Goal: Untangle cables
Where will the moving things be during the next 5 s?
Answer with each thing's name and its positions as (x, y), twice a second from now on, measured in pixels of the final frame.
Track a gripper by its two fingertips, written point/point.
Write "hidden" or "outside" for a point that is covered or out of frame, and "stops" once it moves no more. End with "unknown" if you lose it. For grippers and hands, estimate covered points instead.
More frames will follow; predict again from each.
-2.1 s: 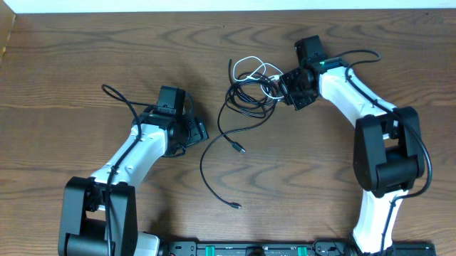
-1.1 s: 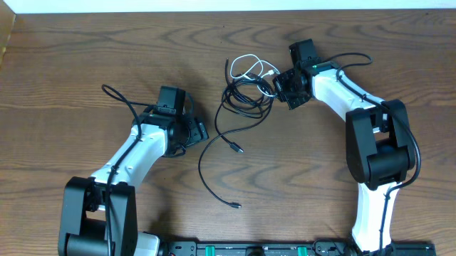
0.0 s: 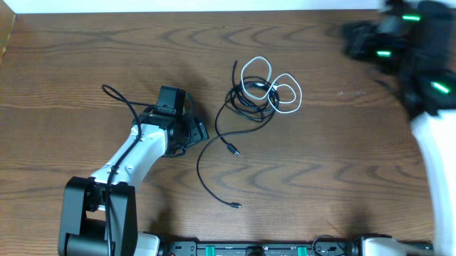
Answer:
black cable: (242, 117) (242, 117) (242, 117) (242, 117) (241, 119) (245, 128) (245, 129) (241, 136) (234, 146) (223, 160) (222, 161)
white cable: (271, 87) (271, 87) (271, 86) (270, 85) (264, 94) (271, 103) (275, 104) (273, 111) (264, 121) (247, 133) (243, 133)
left gripper: (202, 124)/(205, 137) (202, 124)/(205, 137) (204, 119)/(208, 132) (208, 107)/(213, 121) (217, 104)/(221, 117) (238, 114)/(240, 125) (252, 121)/(253, 131) (242, 128)/(242, 136) (229, 137)/(228, 142) (216, 145)/(216, 150) (215, 146)/(215, 151)
right gripper: (343, 31)/(346, 50) (323, 56)/(330, 68) (303, 76)/(311, 87) (282, 89)/(290, 106) (275, 108)/(283, 124) (293, 106)/(293, 118) (330, 118)/(332, 129) (314, 123)/(315, 135) (286, 130)/(288, 142) (260, 140)/(265, 152) (250, 144)/(256, 156)

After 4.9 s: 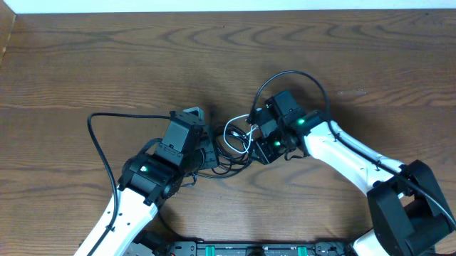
black cable: (222, 161) (222, 161) (222, 161) (224, 167) (230, 164) (238, 157) (247, 151) stops
white cable: (244, 133) (240, 134) (242, 139) (251, 147) (257, 141) (270, 130) (282, 119) (282, 119) (282, 122) stops
left gripper: (215, 146)/(215, 151) (215, 146)/(215, 151) (215, 146)/(215, 151) (215, 146)/(215, 151) (219, 143)/(220, 150) (226, 138)/(227, 150) (233, 133)/(235, 149) (251, 130)/(251, 146) (252, 133)/(251, 143) stops
right gripper: (252, 144)/(257, 156) (245, 142)/(252, 156) (244, 144)/(249, 156) (252, 155)/(254, 159) (275, 129)/(278, 136) (317, 97)/(323, 110) (359, 65)/(368, 84) (335, 76)/(341, 86) (309, 99)/(315, 108) (298, 115)/(303, 123) (297, 123)/(301, 130)

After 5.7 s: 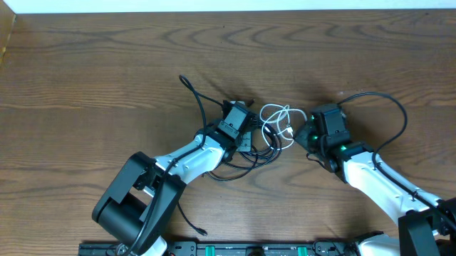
black cable: (246, 151) (235, 167) (236, 169) (240, 168) (244, 167) (247, 164) (251, 161) (254, 158) (253, 168) (252, 177) (252, 177)
white cable: (281, 124) (305, 142) (304, 154) (297, 164) (290, 174) (286, 176) (282, 174) (277, 172) (278, 174) stops
left gripper: (251, 135)/(249, 142) (240, 150)/(239, 155) (240, 154)/(238, 159) (241, 156)/(239, 160) (243, 158)/(241, 162) (245, 157)/(242, 162) (247, 156)/(244, 161) (249, 155)/(246, 159) (258, 152)/(255, 157) (265, 151)/(263, 155) (262, 153)/(259, 160)
right gripper: (295, 135)/(297, 139) (347, 135)/(348, 139) (338, 133)/(341, 139) (314, 130)/(319, 138) (290, 127)/(297, 137) (284, 133)/(290, 142) (283, 135)/(289, 142) (282, 136)/(288, 142) (288, 134)/(293, 141) (292, 139)/(298, 147) (291, 162)/(298, 169)

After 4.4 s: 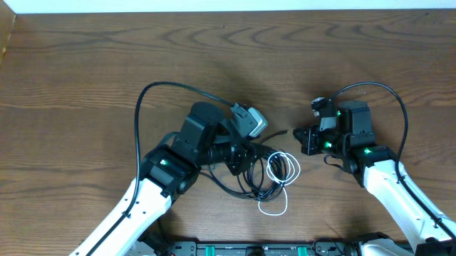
black cable: (252, 177) (252, 177) (252, 177) (252, 177) (252, 177) (252, 177) (250, 175) (243, 171) (240, 171) (235, 161) (234, 156)
white cable: (280, 177) (280, 177) (280, 177) (280, 177) (280, 177) (280, 177) (280, 176) (279, 176) (275, 178) (272, 176) (269, 177)
left gripper: (266, 150)/(264, 154) (263, 152)/(260, 159) (257, 152)/(255, 161) (251, 149)/(248, 161) (257, 152)/(253, 168) (264, 161)/(257, 176) (259, 159)/(254, 169) (253, 155)/(250, 162) (247, 154)/(244, 160) (232, 141)/(230, 147) (234, 135)/(233, 139)
right gripper: (293, 132)/(298, 141) (291, 156)/(298, 163) (295, 174)/(302, 182) (302, 186)/(310, 197) (309, 178)/(318, 192) (311, 176)/(321, 191) (304, 171)/(313, 184) (285, 162)/(291, 169) (269, 158)/(273, 167) (278, 162)/(280, 169) (275, 160)/(276, 169)

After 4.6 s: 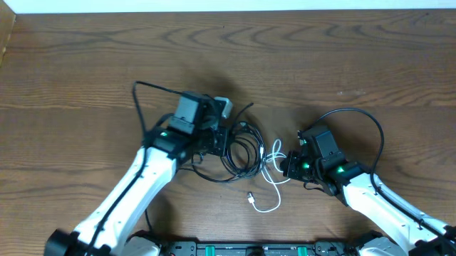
black cable: (233, 158) (234, 156) (232, 149) (231, 147) (232, 146) (232, 146) (232, 146) (232, 146) (227, 148) (231, 159) (237, 161)
white cable: (271, 175) (268, 178) (267, 173) (276, 169) (275, 169) (270, 170) (266, 170) (265, 167) (257, 161) (269, 161) (280, 145)
left gripper: (228, 138)/(227, 144) (236, 134)/(235, 138) (231, 125)/(230, 129) (229, 121)/(228, 124) (228, 119)/(227, 123) (227, 119)/(226, 122) (227, 118)/(225, 122) (227, 118)/(225, 122) (228, 117)/(224, 123) (229, 115)/(222, 125) (229, 114)/(222, 127)
right gripper: (281, 164)/(283, 170) (272, 159)/(273, 168) (280, 153)/(282, 164) (300, 152)/(308, 163) (294, 149)/(302, 163) (281, 147)/(288, 163) (271, 144)/(275, 161) (269, 144)/(273, 154) (263, 144)/(266, 150) (274, 146)/(276, 152) (274, 152)/(276, 157)

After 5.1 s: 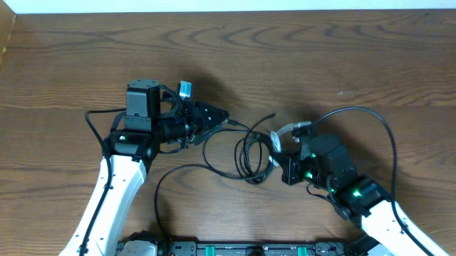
white cable: (281, 141) (288, 144) (293, 146) hidden hidden hidden hidden hidden hidden hidden hidden
left gripper: (229, 114)/(222, 127) (229, 114)/(221, 127) (228, 114)/(220, 126) (227, 113)/(218, 124) (225, 112)/(216, 121) (225, 111)/(216, 121) (226, 111)/(216, 121) (255, 146)/(252, 166) (274, 164)/(269, 181) (276, 167)/(271, 179) (276, 167)/(273, 177)
right gripper: (273, 154)/(276, 159) (289, 153)/(290, 161) (302, 153)/(302, 163) outside outside outside outside outside outside outside outside

